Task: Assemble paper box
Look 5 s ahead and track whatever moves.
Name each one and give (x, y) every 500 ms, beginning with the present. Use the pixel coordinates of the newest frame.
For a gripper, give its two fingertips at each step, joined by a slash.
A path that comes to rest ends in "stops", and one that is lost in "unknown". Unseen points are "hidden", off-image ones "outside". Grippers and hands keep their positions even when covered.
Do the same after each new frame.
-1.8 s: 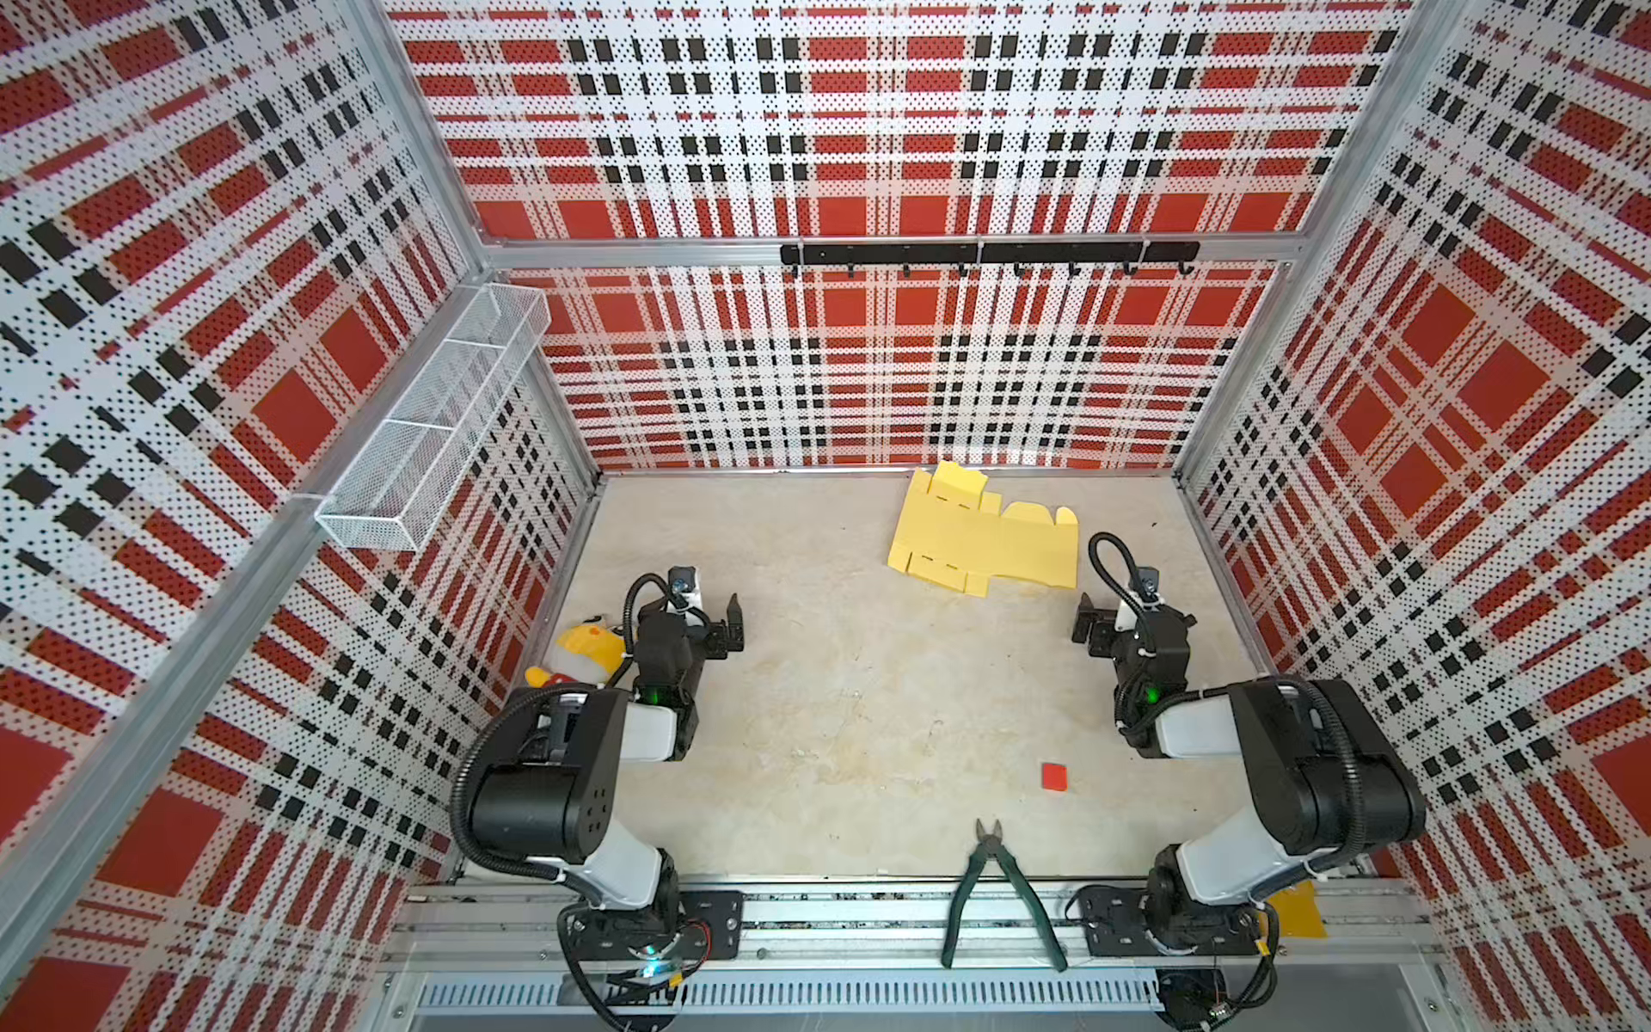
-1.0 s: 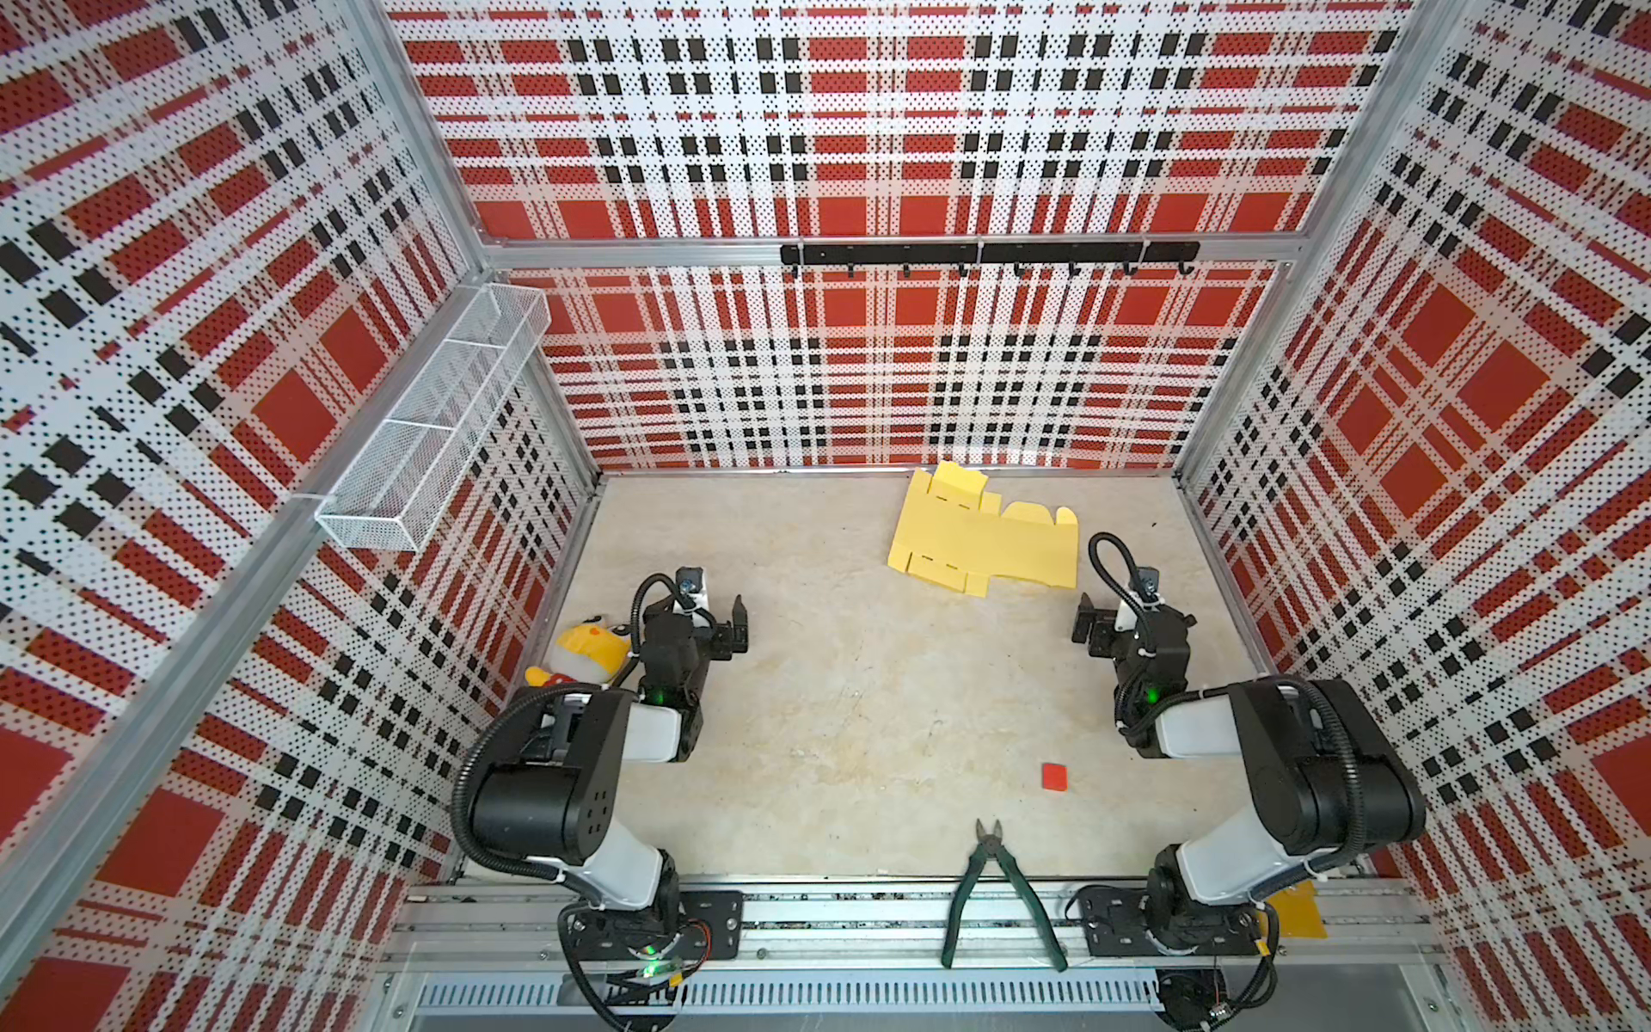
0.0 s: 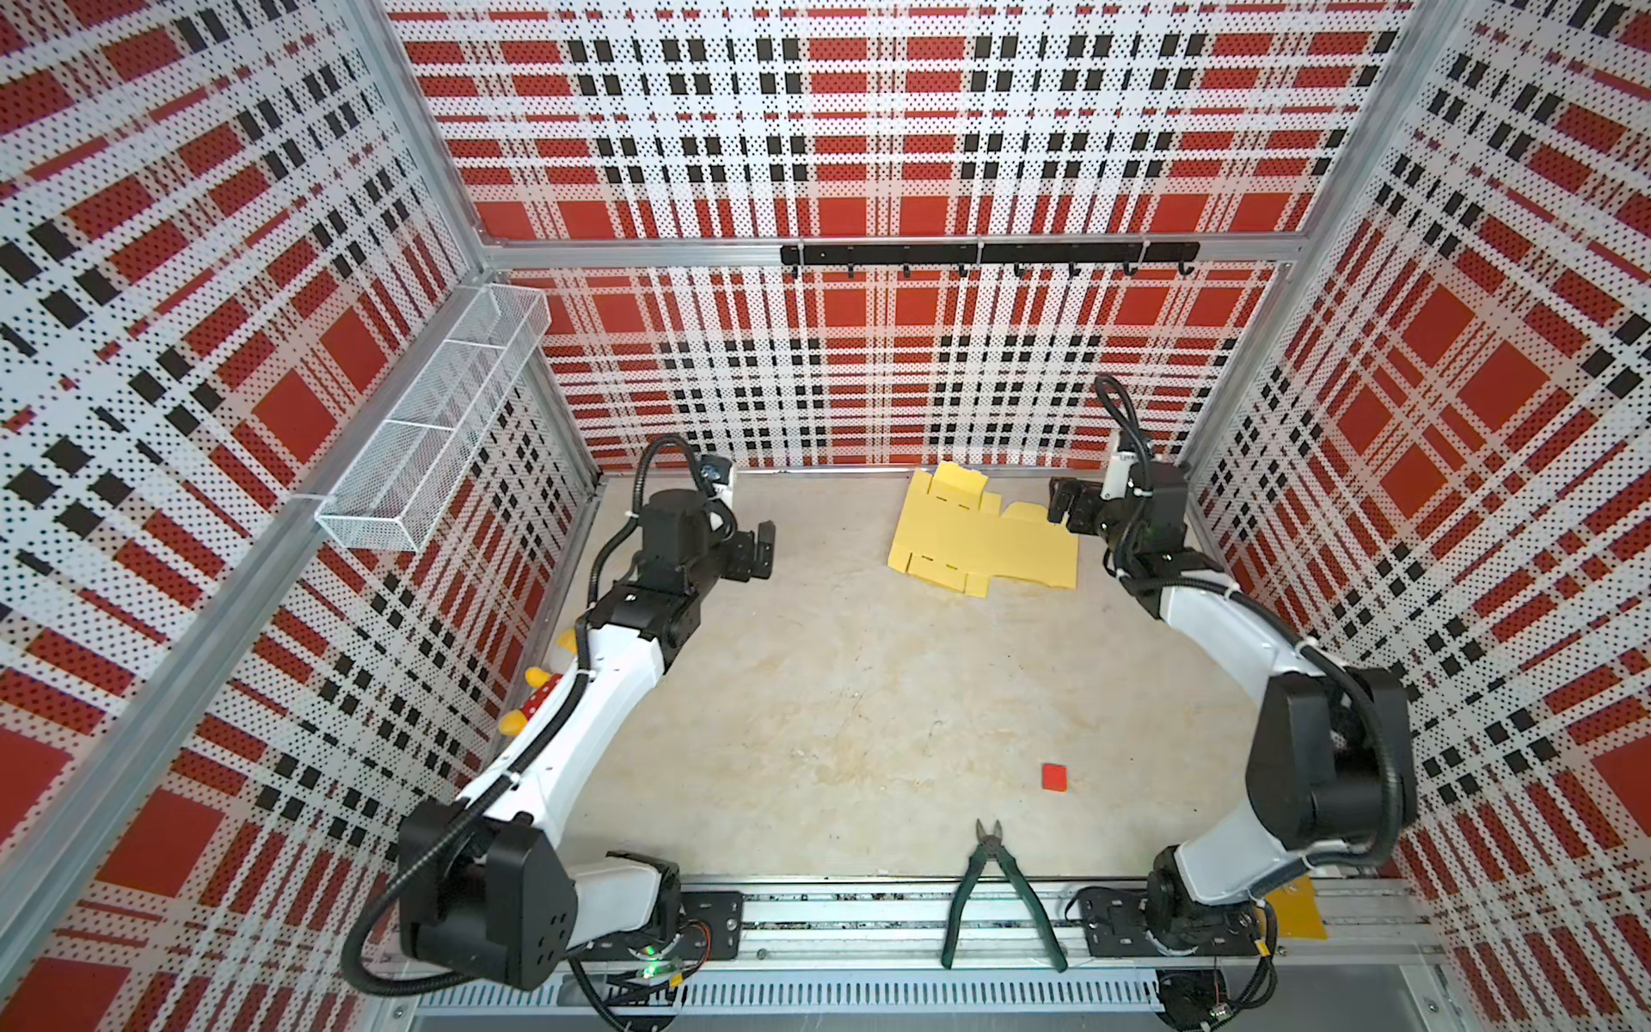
yellow paper box blank: (978, 534) (970, 538) (962, 542) (926, 569) (866, 620) (846, 639) (846, 637) (846, 633) (850, 633) (854, 628) (855, 599)
robot's left gripper: (699, 515)/(767, 526) (663, 572)/(727, 567) (664, 569)/(727, 564) (672, 573)/(731, 563) (727, 611)/(776, 591) (741, 659)/(779, 633) (764, 653)/(780, 642) (770, 642)/(773, 641) (770, 634)/(771, 634) (773, 625)/(774, 624) (782, 572)/(783, 573)
robot's right gripper: (1052, 481)/(1107, 489) (990, 532)/(1014, 550) (985, 553)/(1004, 573) (955, 588)/(971, 604) (886, 650)/(899, 663) (885, 651)/(900, 665) (885, 653)/(900, 666) (840, 658)/(856, 663) (828, 704)/(836, 706) (824, 700)/(835, 701) (877, 585)/(900, 580)

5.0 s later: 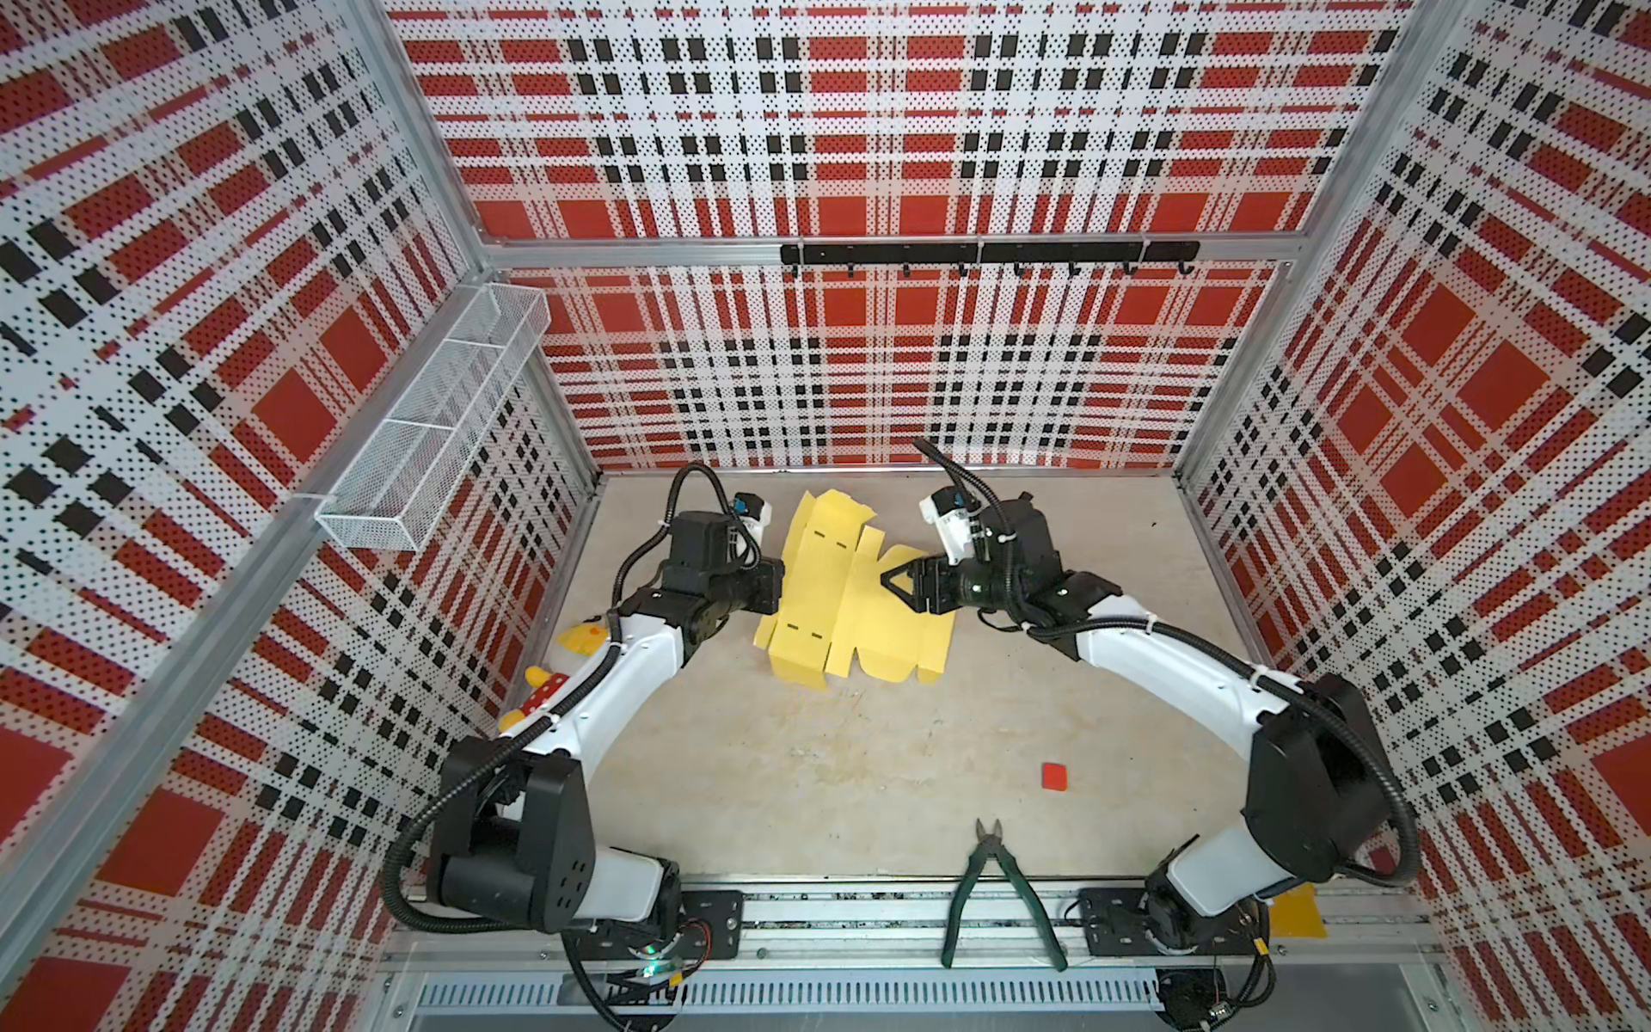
yellow paper box blank: (854, 599) (854, 621) (861, 631) (855, 646) (863, 641) (862, 638) (860, 636) (858, 635) (854, 632) (849, 633) (856, 644)
robot's left gripper: (781, 571)/(782, 571) (782, 580)/(783, 581) (791, 584)/(792, 584) (779, 577)/(800, 590) (747, 566)/(785, 586) (741, 571)/(788, 593) (744, 578)/(769, 588) (751, 582)/(765, 585) (768, 579)/(780, 578) stops
robot's right gripper: (881, 580)/(906, 573) (882, 546)/(912, 515) (871, 552)/(890, 525) (887, 551)/(887, 551) (916, 554)/(916, 554) stops

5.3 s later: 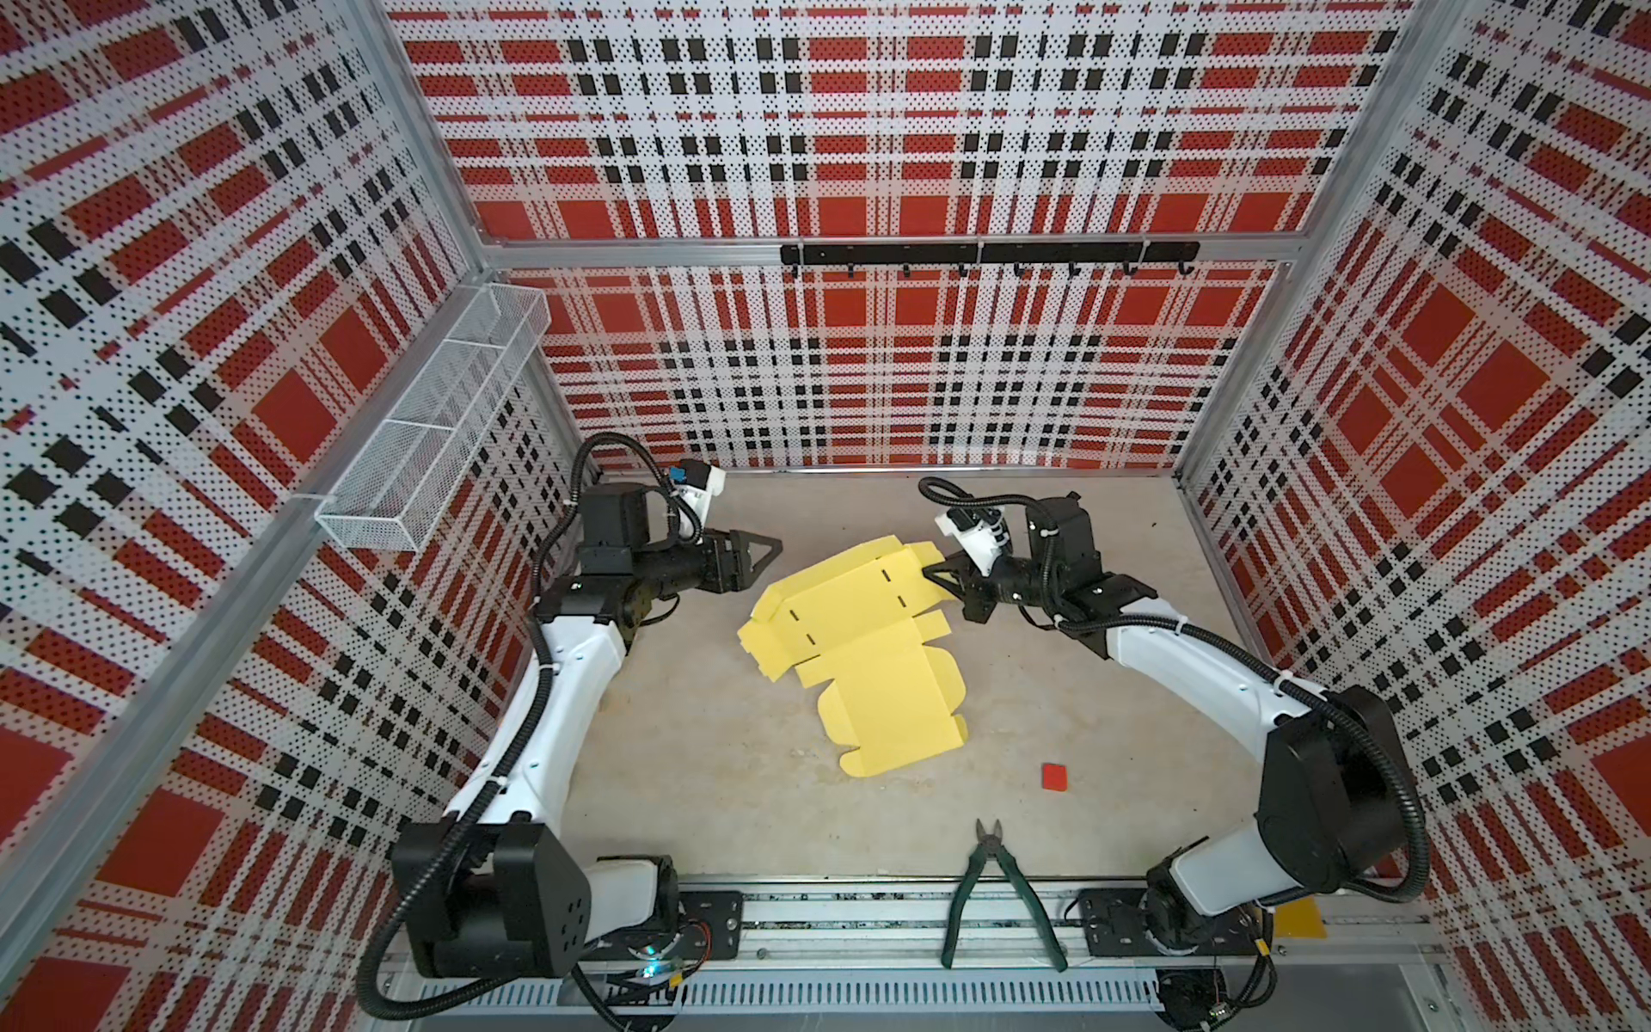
yellow paper box blank: (867, 653) (867, 672) (867, 691) (859, 689) (864, 673) (853, 633) (844, 612) (836, 604) (829, 596) stops
robot's left gripper: (749, 542)/(781, 546) (775, 580)/(807, 605) (785, 569)/(815, 595) (786, 592)/(814, 616) (804, 603)/(807, 605) (798, 593)/(799, 593) (755, 573)/(756, 573) stops
robot's right gripper: (923, 572)/(924, 572) (906, 588)/(906, 588) (903, 593)/(904, 592) (902, 594)/(902, 593) (900, 583)/(900, 583) (912, 596)/(926, 568) (888, 618)/(910, 581) (819, 707)/(838, 654) (826, 684)/(845, 638) (811, 680)/(830, 633) (823, 671)/(838, 639)

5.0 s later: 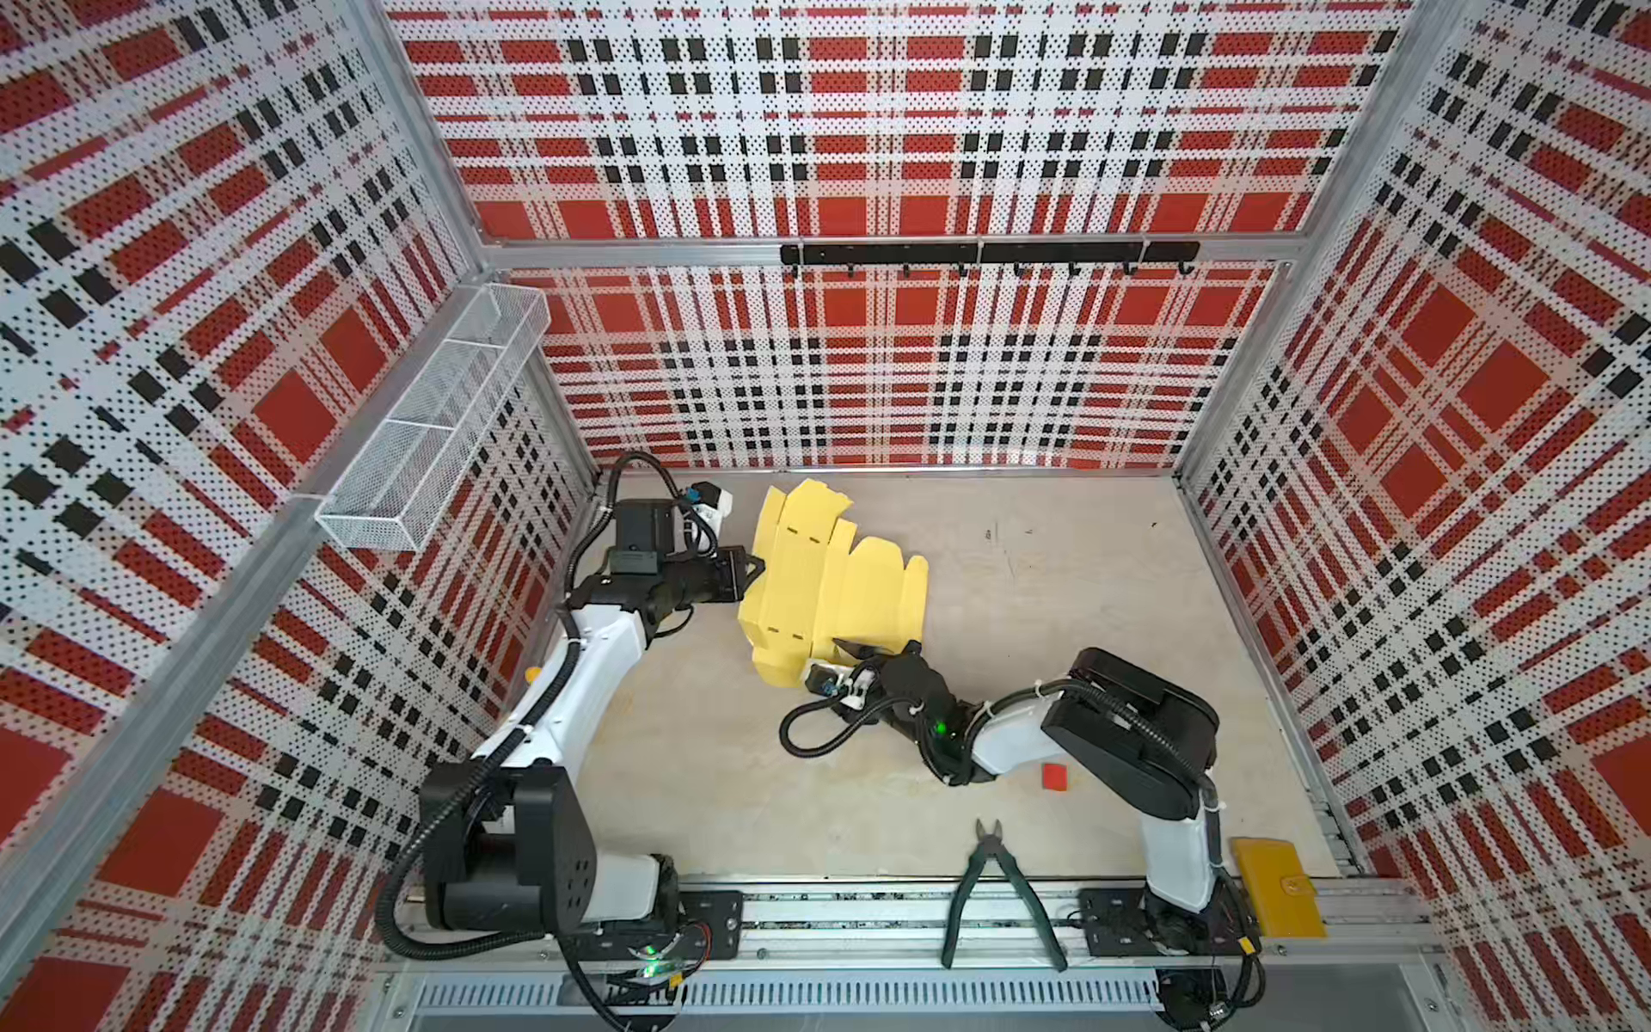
yellow paper box blank: (831, 588) (841, 601) (847, 603) (853, 606) (852, 608) (860, 618) (883, 636) (907, 642) (918, 644) (927, 653) (930, 657)
robot's left gripper: (761, 566)/(763, 566) (776, 574)/(777, 574) (786, 578)/(788, 578) (795, 580)/(796, 580) (797, 580)/(799, 581) (798, 574)/(800, 575) (856, 576)/(857, 577) (885, 561)/(885, 562) (903, 561)/(903, 563) (923, 575)/(923, 576) (924, 579)/(925, 580)
robot's right gripper: (823, 671)/(837, 639) (835, 660)/(844, 636) (839, 657)/(847, 638) (843, 650)/(850, 635) (844, 645)/(849, 634) (848, 629)/(869, 605) (915, 565)/(929, 571) (922, 552)/(925, 571) (941, 548)/(941, 569) (944, 571)/(945, 587) (948, 575)/(949, 590)

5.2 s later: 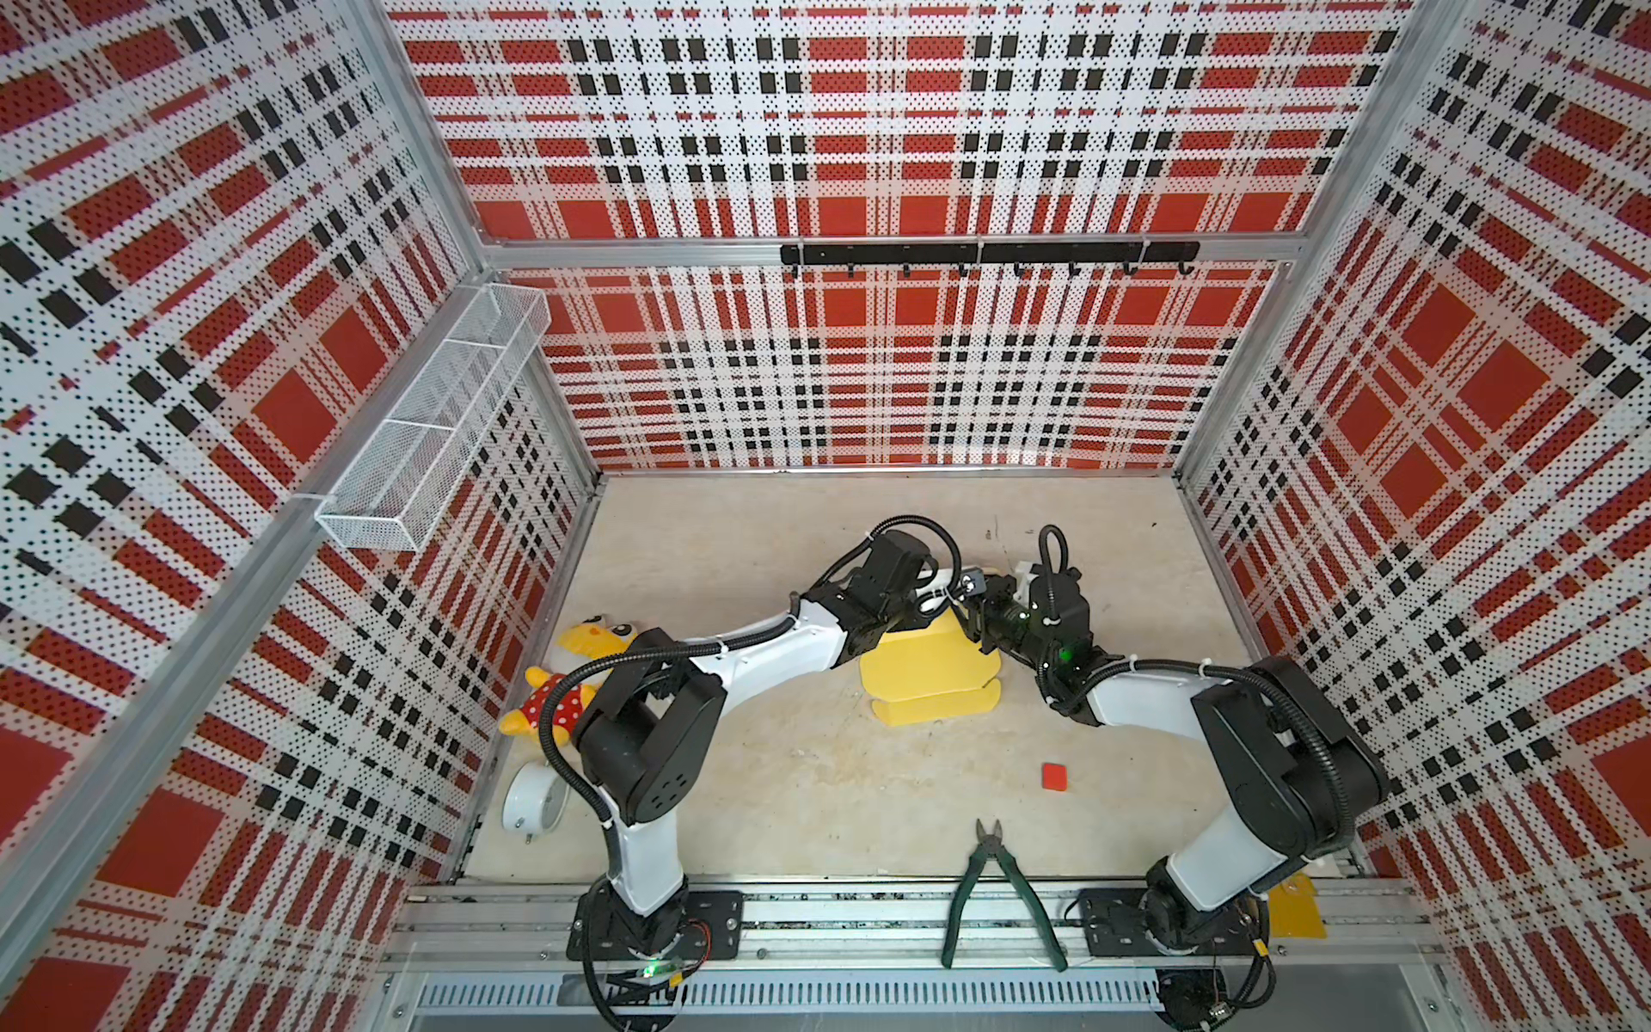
yellow paper box blank: (931, 658) (929, 658) (930, 663) (934, 673) (929, 679) (924, 685) (924, 690) (933, 692) (942, 694) (937, 671) (932, 652)
robot's left gripper: (924, 579)/(925, 580) (929, 577)/(929, 578) (928, 575)/(930, 586) (928, 591)/(937, 627) (872, 562)/(898, 593) (883, 589)/(907, 618) (890, 619)/(900, 634) (894, 618)/(895, 620) (902, 602)/(903, 607) (908, 577)/(911, 608) (857, 577)/(874, 614)

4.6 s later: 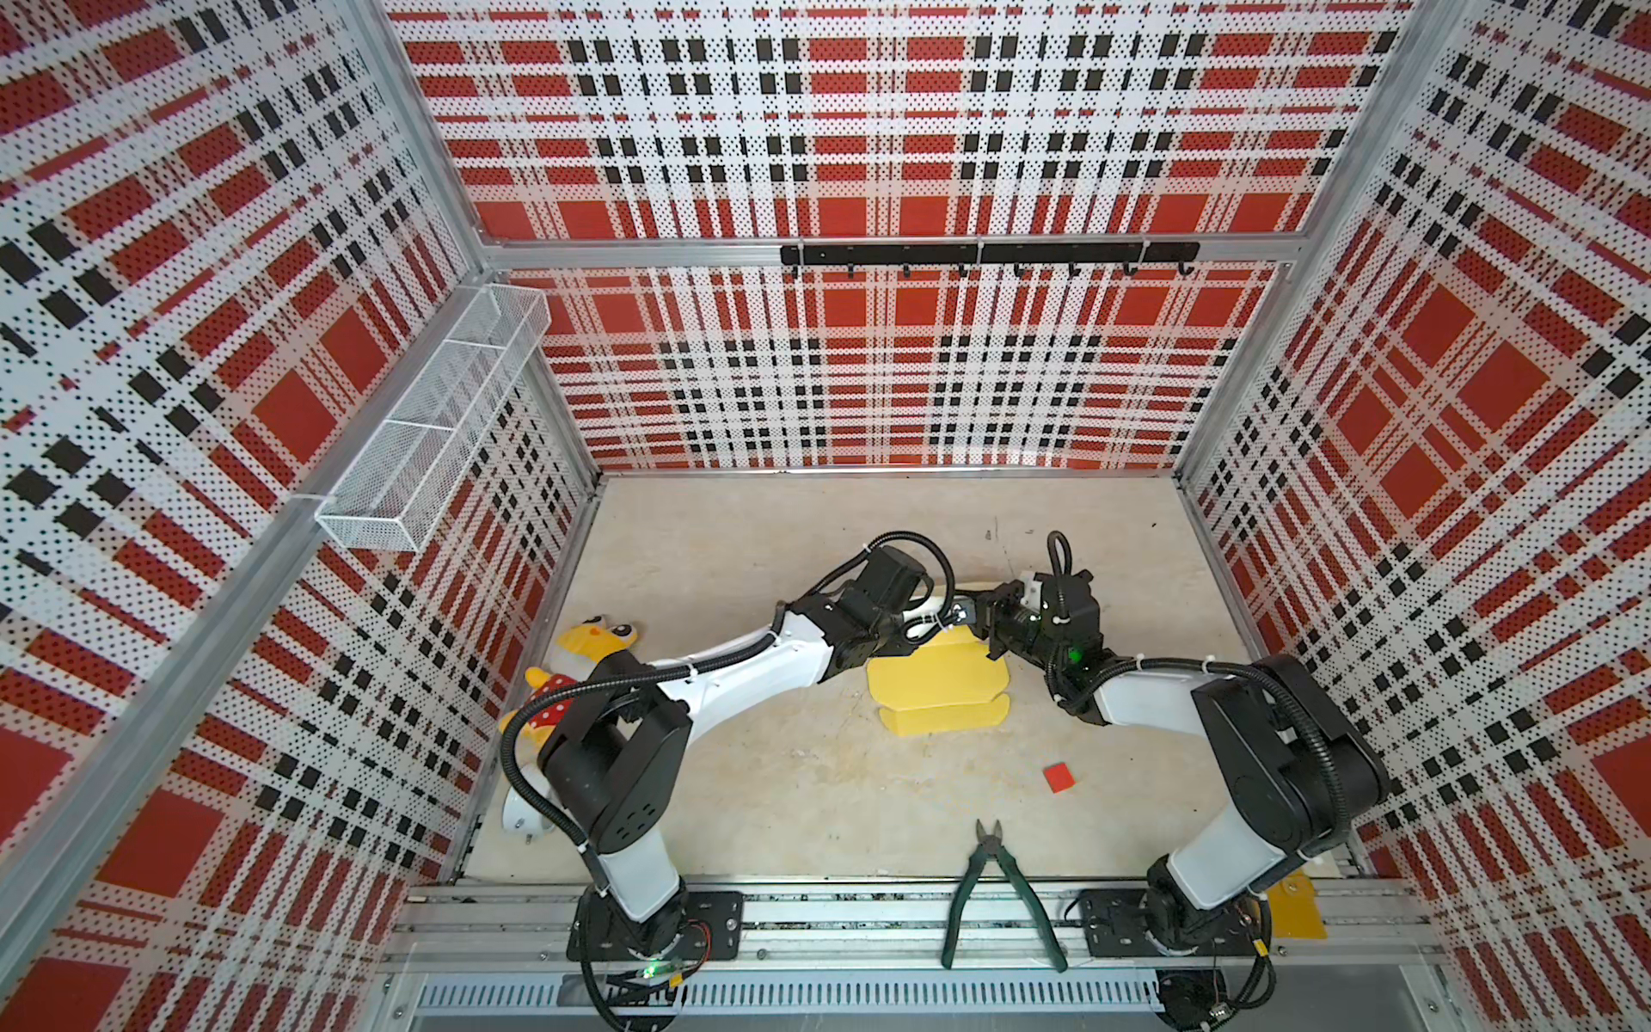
yellow paper box blank: (936, 668) (931, 648) (929, 642) (935, 654) (943, 660) (951, 656) (957, 653) (959, 653) (966, 659) (976, 667) (980, 670)
robot's left gripper: (903, 586)/(906, 623) (827, 570)/(848, 604) (784, 612)/(803, 638) (822, 632)/(829, 665) (851, 653)/(852, 681) (856, 646)/(859, 674) (872, 648)/(877, 667) (880, 638)/(887, 652) (895, 633)/(903, 647) (916, 626)/(926, 640) (924, 629)/(933, 639)
robot's right gripper: (951, 593)/(951, 594) (951, 586)/(951, 587) (947, 588)/(947, 588) (941, 599)/(941, 599) (936, 601)/(936, 602) (936, 597)/(937, 598) (939, 595)/(939, 595) (941, 593)/(941, 594) (956, 598)/(956, 599) (983, 607)/(983, 608) (991, 610)/(991, 611)

